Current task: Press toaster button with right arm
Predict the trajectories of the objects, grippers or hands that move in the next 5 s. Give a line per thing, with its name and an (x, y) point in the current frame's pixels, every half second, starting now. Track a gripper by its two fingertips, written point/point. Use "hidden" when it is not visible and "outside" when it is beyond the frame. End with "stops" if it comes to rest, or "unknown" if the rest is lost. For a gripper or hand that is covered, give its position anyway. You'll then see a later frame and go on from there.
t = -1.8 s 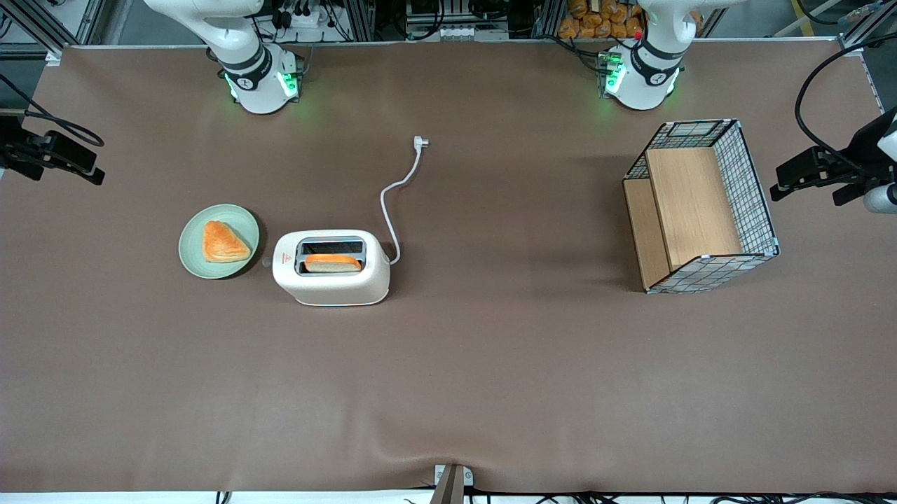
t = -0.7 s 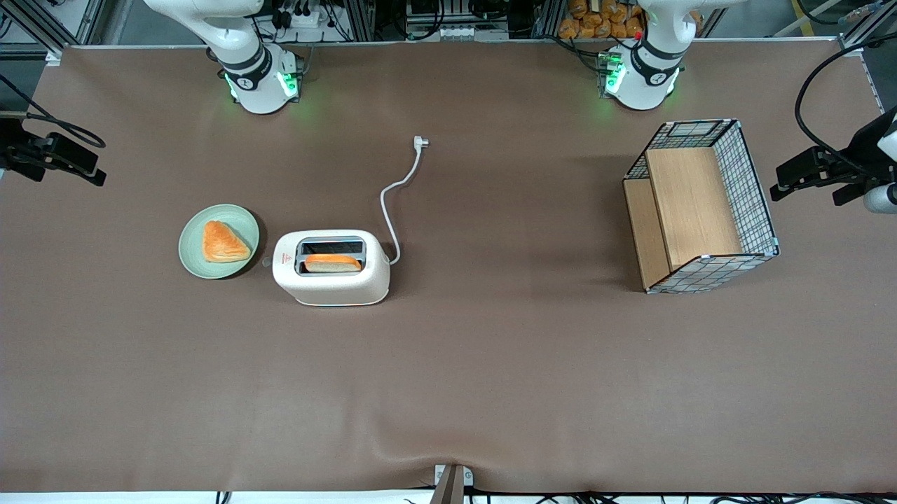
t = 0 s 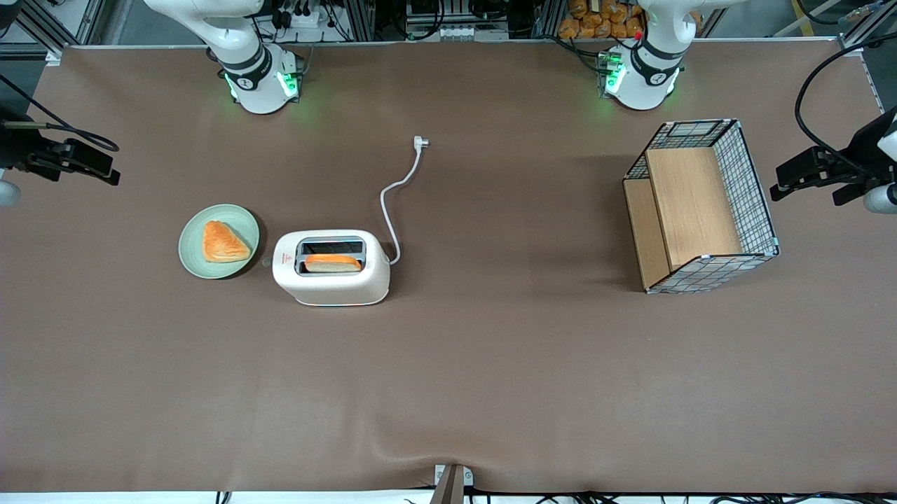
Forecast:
gripper: (62, 176)/(117, 179) (113, 181)/(133, 182) (161, 180)/(162, 180) (180, 198)/(181, 198) (215, 225)/(216, 225) (237, 239)/(237, 239) (253, 252)/(254, 252) (259, 256)/(259, 256) (264, 257)/(264, 257) stops

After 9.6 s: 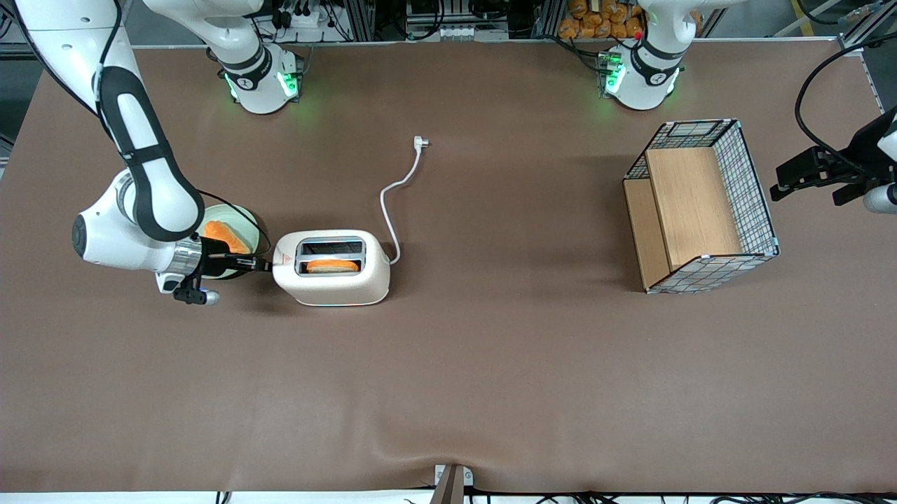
gripper: (275, 267)/(275, 267) (275, 267)/(275, 267) (275, 267)/(275, 267) (276, 268)/(276, 268) (276, 269)/(276, 269) (256, 275)/(259, 275) (219, 278)/(244, 274) (154, 272)/(191, 263) (99, 251)/(148, 242) (50, 193)/(108, 190) (33, 173)/(93, 172)

